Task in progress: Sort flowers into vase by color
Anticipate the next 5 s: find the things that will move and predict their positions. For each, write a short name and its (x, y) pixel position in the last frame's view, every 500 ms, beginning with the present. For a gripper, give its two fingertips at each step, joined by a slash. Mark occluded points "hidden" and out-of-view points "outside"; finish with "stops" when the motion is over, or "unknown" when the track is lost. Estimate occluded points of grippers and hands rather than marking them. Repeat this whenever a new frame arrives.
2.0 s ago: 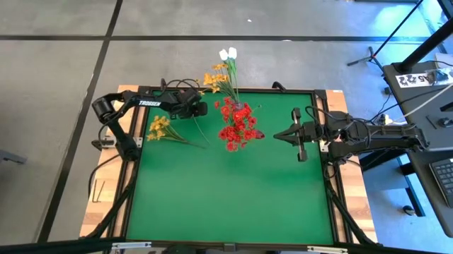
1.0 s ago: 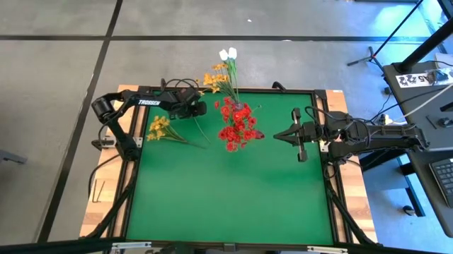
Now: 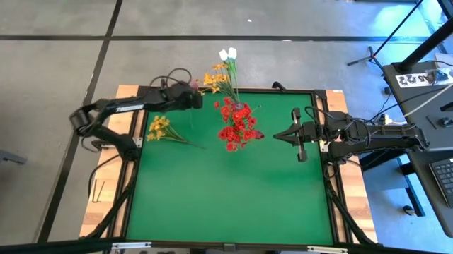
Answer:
dark red tulip: (193, 104) (189, 115) (187, 124) (186, 124) (186, 124) (187, 122) (189, 120) (192, 105) (197, 90) (209, 105) (206, 106)
robot's left gripper: (191, 104)/(191, 104) (188, 93)/(188, 93) (186, 113)/(187, 113) (185, 125)/(189, 126) (183, 123)/(190, 125) (183, 124)/(190, 126) (190, 122)/(190, 123) (186, 108)/(186, 108) (199, 102)/(199, 102) (213, 112)/(213, 112) (212, 114)/(212, 114)

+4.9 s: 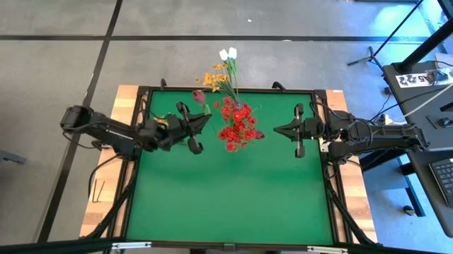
dark red tulip: (204, 107) (212, 104) (219, 106) (227, 111) (230, 116) (233, 122) (233, 125) (230, 128) stops
robot's left gripper: (211, 115)/(211, 115) (217, 110)/(217, 110) (222, 111)/(222, 111) (228, 115)/(228, 115) (229, 120)/(229, 120) (232, 127)/(232, 127) (231, 127)/(232, 131) (221, 122)/(225, 132) (202, 124)/(209, 133) (173, 141)/(183, 144) (167, 141)/(178, 140)

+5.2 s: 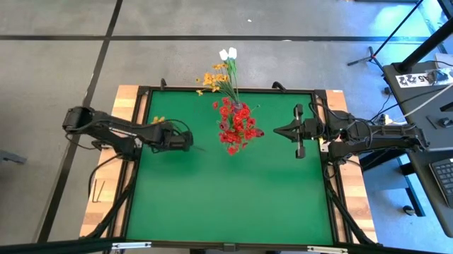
yellow flower bunch: (168, 134) (171, 131) (182, 116) (183, 115) (184, 114) (184, 101) (184, 89) (184, 77) (212, 82) (230, 92) (237, 100)
robot's left gripper: (172, 144)/(182, 142) (174, 144)/(184, 141) (177, 129)/(187, 130) (178, 121)/(189, 121) (181, 128)/(191, 126) (179, 127)/(183, 127) (174, 115)/(174, 115) (181, 99)/(181, 99) (211, 103)/(212, 103) (234, 117)/(234, 117) (236, 120)/(236, 120)
robot's right gripper: (274, 131)/(274, 130) (274, 137)/(274, 137) (274, 138)/(274, 137) (274, 137)/(274, 137) (274, 138)/(274, 137) (274, 138)/(274, 137) (280, 128)/(280, 127) (297, 118)/(297, 118) (281, 112)/(281, 110) (240, 122)/(240, 112) (234, 125)/(233, 119)

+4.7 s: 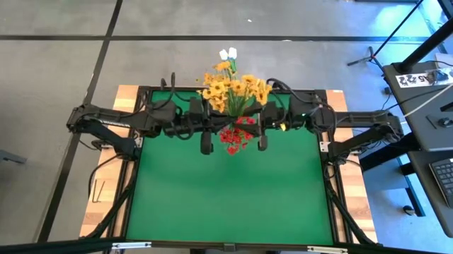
yellow flower bunch: (235, 97) (238, 102) (239, 102) (239, 104) (237, 105) (249, 75) (256, 58) (251, 66) (246, 75) (241, 77) (235, 80)
robot's left gripper: (235, 117)/(235, 117) (236, 121)/(236, 121) (236, 120)/(236, 120) (235, 117)/(236, 118) (228, 110)/(230, 118) (205, 100)/(210, 111) (186, 92)/(192, 98) (192, 92)/(196, 95) (195, 94)/(198, 97) stops
robot's right gripper: (234, 124)/(233, 115) (233, 124)/(233, 121) (233, 124)/(233, 122) (233, 125)/(233, 124) (238, 115)/(238, 115) (251, 90)/(251, 90) (258, 74)/(258, 74) (257, 82)/(257, 82) (245, 85)/(246, 85) (239, 87)/(239, 87) (238, 91)/(238, 91)

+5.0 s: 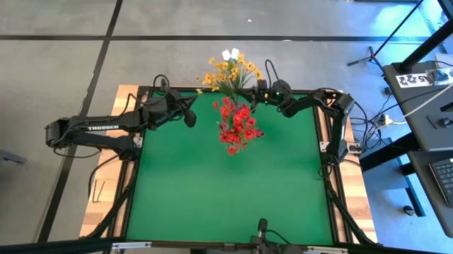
yellow flower bunch: (235, 80) (233, 83) (231, 86) stops
robot's left gripper: (197, 97)/(197, 97) (197, 97)/(197, 97) (196, 99)/(196, 99) (196, 99)/(196, 99) (195, 99)/(195, 99) (187, 99)/(187, 99) (188, 114)/(188, 114) (181, 121)/(181, 121) (179, 123)/(179, 123) (179, 125)/(179, 125) (182, 134)/(182, 134)
robot's right gripper: (238, 91)/(238, 91) (237, 97)/(237, 97) (236, 102)/(237, 97) (239, 103)/(241, 95) (249, 104)/(252, 95) (266, 103)/(268, 100) (287, 105)/(287, 105) (299, 109)/(299, 109) (295, 113)/(295, 113) (288, 129)/(288, 129) (284, 139)/(284, 139)

